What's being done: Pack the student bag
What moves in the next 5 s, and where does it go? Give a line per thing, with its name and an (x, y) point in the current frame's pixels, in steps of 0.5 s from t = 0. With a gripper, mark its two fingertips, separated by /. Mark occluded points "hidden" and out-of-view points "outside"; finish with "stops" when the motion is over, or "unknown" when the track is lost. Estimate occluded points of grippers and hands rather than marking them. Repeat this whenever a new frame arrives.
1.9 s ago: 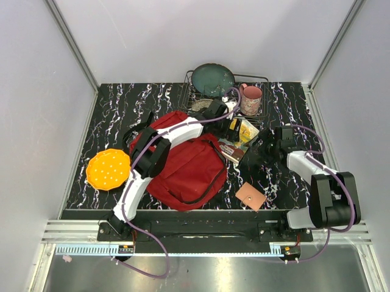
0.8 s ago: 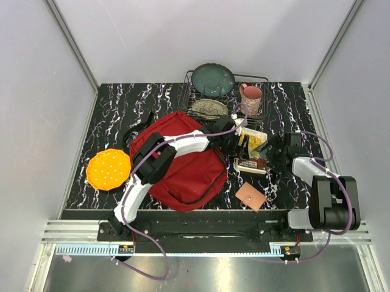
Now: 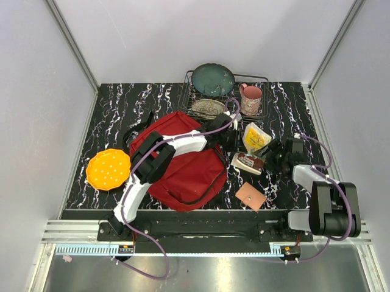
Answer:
yellow paperback book: (252, 149) (250, 147) (248, 141) (245, 137) (247, 135) (249, 137) (243, 140) (230, 145) (224, 148) (218, 149) (185, 141)
robot's left gripper: (244, 152)/(246, 152) (242, 149)/(245, 149) (235, 141)/(238, 142) (234, 142)/(236, 143) (234, 141)/(236, 142) (230, 138)/(238, 141) (207, 118)/(222, 123) (211, 118)/(223, 121) (218, 124)/(223, 128) (218, 128)/(219, 129) (168, 122)/(170, 121)
robot's right gripper: (254, 153)/(262, 164) (259, 148)/(269, 161) (253, 134)/(262, 144) (250, 134)/(257, 143) (248, 134)/(254, 140) (250, 134)/(251, 135) (244, 136)/(244, 137) (226, 145)/(226, 145) (224, 146)/(224, 147) (225, 145)/(222, 147) (227, 145)/(231, 150)

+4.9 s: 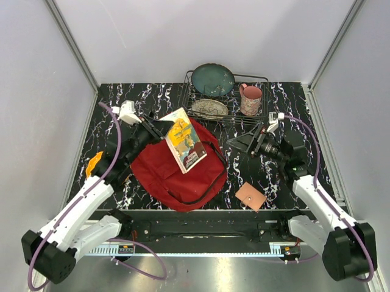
yellow paperback book: (183, 141) (193, 143) (203, 145) (206, 143) (209, 142) (209, 139) (207, 140) (190, 142) (175, 143) stops
robot's left gripper: (171, 122)/(173, 122) (179, 123)/(181, 122) (197, 123)/(198, 123) (197, 121)/(198, 122) (183, 119)/(194, 119) (190, 121)/(199, 120) (201, 120)/(203, 120) (183, 123)/(185, 122) (160, 127)/(163, 126) stops
robot's right gripper: (228, 142)/(232, 146) (220, 148)/(224, 154) (209, 151)/(213, 153) (209, 155)/(209, 155) (210, 154)/(211, 155) (210, 151)/(210, 151) (209, 153)/(209, 153) (211, 149)/(215, 150) (205, 156)/(208, 165) (193, 153)/(193, 162) (187, 149)/(186, 156)

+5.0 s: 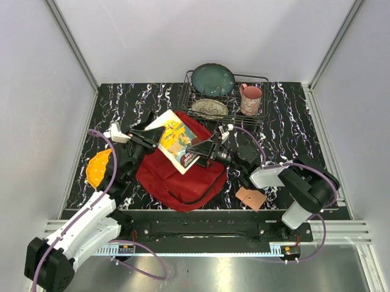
yellow paperback book: (175, 142) (188, 141) (237, 138) (265, 143) (271, 145) (260, 148) (231, 161) (211, 165) (201, 159) (192, 153) (187, 156)
robot's left gripper: (162, 129)/(163, 127) (160, 133)/(167, 125) (169, 141)/(185, 140) (210, 165)/(226, 177) (213, 177)/(215, 179) (198, 148)/(198, 148) (175, 127)/(175, 127) (174, 126)/(174, 126) (174, 127)/(174, 127) stops
robot's right gripper: (187, 149)/(186, 156) (187, 152)/(187, 153) (239, 145)/(241, 147) (274, 154)/(277, 156) (273, 155)/(276, 158) (261, 159)/(264, 161) (239, 169)/(242, 170) (214, 176)/(216, 178) (197, 157)/(198, 159) (202, 154)/(203, 156) (188, 159)/(190, 161)

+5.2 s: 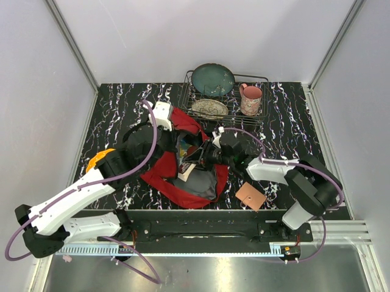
red backpack: (182, 158) (182, 158) (182, 158) (183, 158) (182, 159) (182, 159) (182, 159) (183, 158) (185, 157) (189, 158) (193, 159)
robot's left gripper: (179, 130)/(179, 130) (185, 134)/(185, 134) (186, 134)/(186, 134) (182, 135)/(186, 136) (163, 144)/(184, 146) (153, 176)/(174, 173) (160, 173)/(176, 169) (170, 167)/(170, 167) (176, 165)/(176, 165) (185, 172)/(188, 172) (186, 171)/(188, 171)
robot's right gripper: (184, 161)/(185, 163) (174, 147)/(176, 149) (170, 146)/(180, 154) (192, 154)/(205, 160) (226, 162)/(240, 169) (216, 168)/(232, 175) (221, 168)/(236, 175) (207, 186)/(221, 189) (197, 189)/(203, 189) (195, 194)/(201, 194) (197, 192)/(203, 191)

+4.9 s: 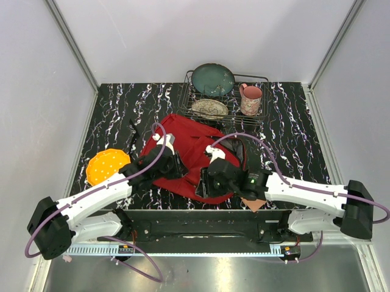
red backpack: (193, 159) (193, 159) (193, 159) (193, 159) (193, 159) (192, 158) (192, 158) (192, 158) (191, 158) (187, 158) (183, 158)
robot's left gripper: (186, 171)/(188, 171) (186, 171)/(188, 170) (186, 171)/(188, 170) (186, 170)/(189, 169) (181, 170)/(195, 169) (176, 184)/(192, 181) (179, 189)/(194, 183) (180, 187)/(191, 179) (185, 182)/(185, 182) (171, 180)/(172, 180) (161, 178)/(162, 178)
robot's right gripper: (197, 192)/(202, 191) (196, 188)/(201, 187) (200, 189)/(203, 188) (203, 187)/(206, 186) (204, 186)/(204, 186) (202, 188)/(202, 188) (200, 191)/(200, 191) (198, 194)/(198, 194) (198, 194)/(198, 194) (205, 192)/(205, 192) (212, 193)/(212, 193)

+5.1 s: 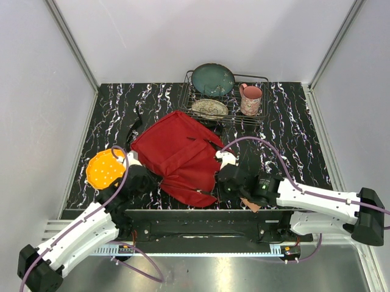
robot's left gripper: (160, 178)/(161, 177) (157, 182)/(172, 175) (158, 182)/(173, 176) (159, 182)/(173, 176) (159, 182)/(173, 176) (160, 183)/(174, 177) (154, 181)/(169, 174) (175, 202)/(190, 197) (185, 196)/(185, 195) (174, 193)/(174, 193) (168, 192)/(168, 192)
robot's right gripper: (213, 194)/(213, 194) (208, 201)/(208, 201) (206, 206)/(207, 205) (205, 204)/(209, 201) (203, 204)/(207, 201) (204, 206)/(204, 206) (202, 205)/(202, 205) (198, 207)/(198, 207) (195, 208)/(195, 208) (188, 208)/(188, 208) (188, 204)/(188, 204)

